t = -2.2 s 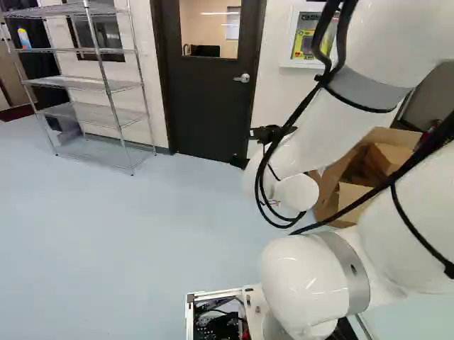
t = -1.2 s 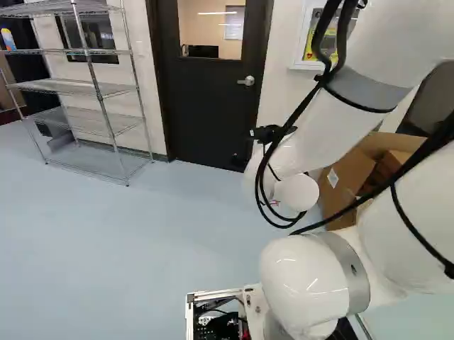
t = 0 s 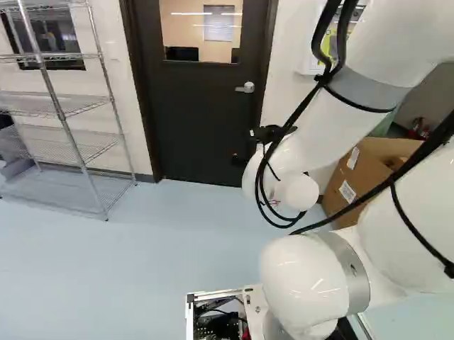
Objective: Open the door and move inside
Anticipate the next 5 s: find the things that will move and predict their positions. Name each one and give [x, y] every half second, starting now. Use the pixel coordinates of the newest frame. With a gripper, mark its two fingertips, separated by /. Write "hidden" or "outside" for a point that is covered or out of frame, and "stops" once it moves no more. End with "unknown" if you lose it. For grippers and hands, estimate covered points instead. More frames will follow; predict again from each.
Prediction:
dark door with window: [202, 100] [192, 104] [196, 108] [204, 111] [215, 115] [215, 118] [203, 122] stops
robot's right gripper: [235, 154]/[266, 153] [235, 154]/[266, 153] [235, 154]/[266, 153] [235, 154]/[266, 153] [235, 154]/[266, 153] [235, 154]/[266, 153] [235, 154]/[266, 153] [235, 152]/[266, 151] [236, 142]/[266, 141] [238, 131]/[268, 130] [239, 120]/[269, 120]

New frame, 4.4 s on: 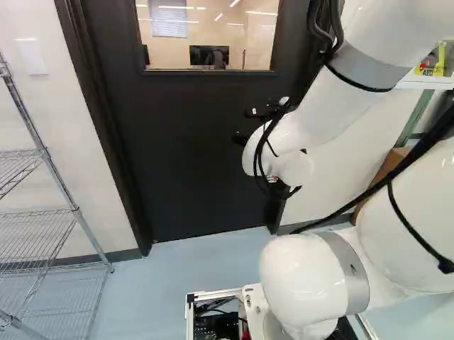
robot's right gripper: [237, 133]/[268, 132] [239, 122]/[269, 122] [240, 111]/[270, 112] [241, 101]/[271, 102] [243, 95]/[273, 96] [245, 92]/[274, 93] [246, 94]/[275, 95] [245, 102]/[273, 103] [244, 110]/[272, 110] [250, 115]/[276, 116] [251, 121]/[277, 122]

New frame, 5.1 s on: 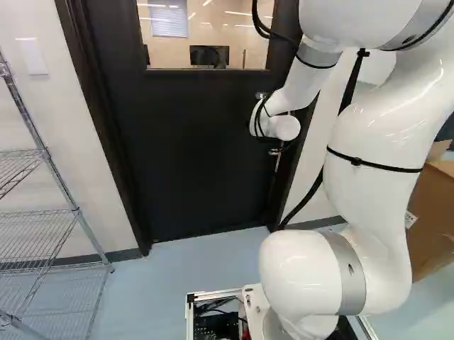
dark door with window: [199, 121] [199, 121] [199, 121] [198, 121] [196, 121] [192, 120] [189, 119] [185, 118] [184, 118] [183, 117] [179, 117]
robot's right gripper: [251, 122]/[276, 124] [251, 125]/[276, 127] [252, 127]/[277, 130] [251, 128]/[275, 132] [248, 127]/[271, 133] [244, 125]/[266, 131] [239, 122]/[260, 127] [234, 119]/[254, 124] [231, 120]/[251, 125] [220, 120]/[241, 122] [210, 120]/[230, 118]

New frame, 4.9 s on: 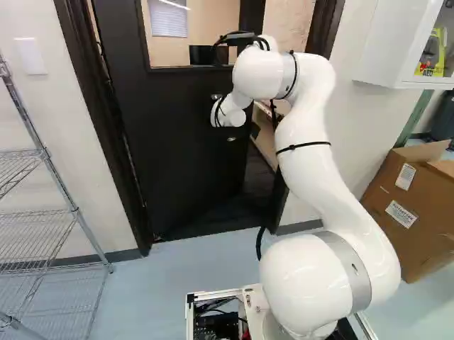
dark door with window: [180, 117] [174, 115] [170, 115] stops
robot's right gripper: [211, 120]/[231, 119] [208, 119]/[228, 117] [210, 122]/[231, 120] [212, 122]/[234, 121] [214, 121]/[237, 119] [217, 122]/[240, 121] [220, 125]/[244, 123] [223, 126]/[249, 124] [227, 125]/[254, 124] [233, 127]/[262, 126] [236, 130]/[266, 128]

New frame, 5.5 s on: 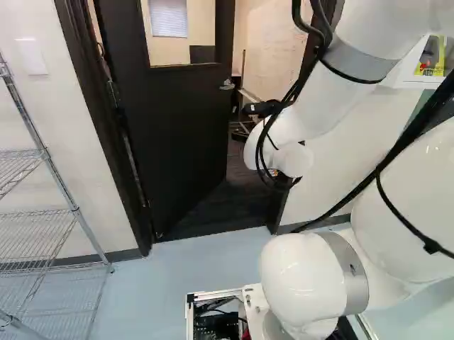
dark door with window: [168, 114] [168, 115] [168, 117] [169, 121] [170, 125] [173, 130] [176, 135] [179, 140] [181, 144] [184, 148] [184, 148]

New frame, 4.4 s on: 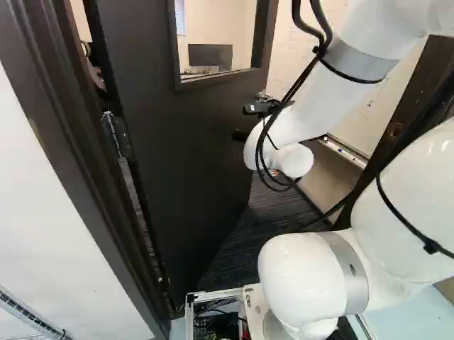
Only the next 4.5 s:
dark door with window: [184, 148] [184, 148] [184, 148] [180, 147] [173, 147] [167, 146] [160, 145] [153, 145] [147, 146] [141, 147]
robot's right gripper: [236, 130]/[266, 128] [234, 129]/[263, 127] [229, 127]/[257, 124] [223, 125]/[250, 122] [215, 123]/[241, 119] [206, 122]/[231, 117] [197, 120]/[222, 114] [188, 118]/[212, 112] [179, 117]/[202, 110] [169, 116]/[193, 109]

